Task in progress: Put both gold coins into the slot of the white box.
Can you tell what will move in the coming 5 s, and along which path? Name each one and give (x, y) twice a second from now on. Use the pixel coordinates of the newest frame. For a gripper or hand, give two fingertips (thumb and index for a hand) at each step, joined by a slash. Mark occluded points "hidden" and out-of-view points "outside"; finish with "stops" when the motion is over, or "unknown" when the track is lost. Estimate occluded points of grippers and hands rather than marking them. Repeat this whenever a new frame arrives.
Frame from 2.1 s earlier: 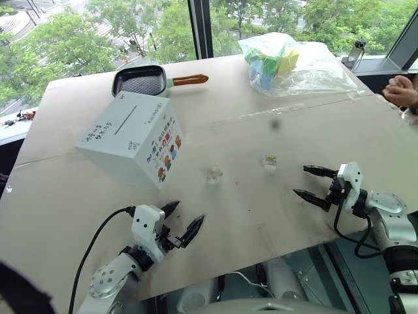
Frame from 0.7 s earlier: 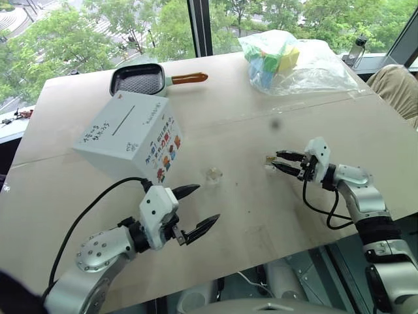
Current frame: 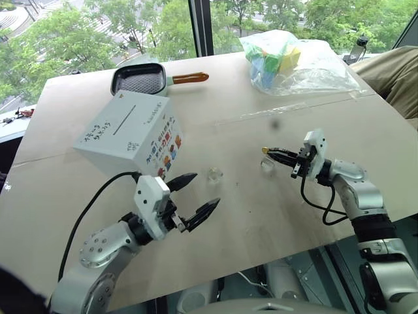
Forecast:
gold coin: (266, 150) (246, 144) (226, 147) (224, 153) (213, 138) (156, 86) (117, 116) hidden hidden hidden hidden
left gripper: (197, 174)/(220, 198) (211, 154)/(228, 168) (224, 143)/(231, 147) (221, 145)/(224, 145) (211, 131)/(214, 132) (155, 78)/(158, 80) (119, 110)/(121, 112) (114, 116)/(116, 118) (128, 142)/(133, 150) (146, 174)/(154, 191) (144, 187)/(154, 205)
right gripper: (268, 149)/(266, 152) (250, 142)/(248, 146) (231, 146)/(229, 152) (228, 148)/(227, 154) (230, 135)/(229, 151) (238, 98)/(232, 126) (231, 92)/(225, 124) (233, 95)/(226, 126) (228, 116)/(220, 145) (221, 142)/(212, 168) (216, 156)/(207, 176)
human hand: outside outside (389, 92)/(383, 96) outside (410, 62)/(413, 55) (409, 60)/(411, 54) outside (411, 95)/(414, 89) (404, 95)/(405, 92) (396, 94)/(393, 95) (399, 93)/(396, 96)

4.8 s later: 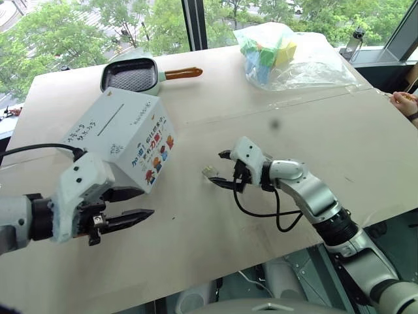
gold coin: (212, 173) (208, 168) (199, 159) (182, 147) (182, 150) (182, 148) (180, 146) (182, 144) (181, 129) (136, 111) (110, 109)
left gripper: (145, 192)/(155, 211) (142, 180)/(154, 197) (142, 165)/(155, 180) (170, 145)/(181, 153) (181, 140)/(186, 144) (181, 138)/(184, 139) (177, 135)/(180, 135) (178, 133)/(181, 133) (178, 116)/(182, 117) (135, 100)/(139, 102) (107, 100)/(115, 103)
right gripper: (218, 154)/(208, 179) (212, 159)/(206, 171) (202, 157)/(199, 161) (189, 147)/(187, 154) (186, 147)/(183, 154) (185, 146)/(181, 153) (184, 143)/(178, 149) (186, 140)/(180, 147) (183, 140)/(177, 153) (193, 115)/(186, 138) (199, 102)/(191, 128)
human hand: (394, 94)/(391, 98) (405, 93)/(404, 92) (408, 93)/(407, 99) (398, 98)/(395, 103) (397, 100)/(394, 106) (398, 94)/(395, 100) outside outside outside outside outside

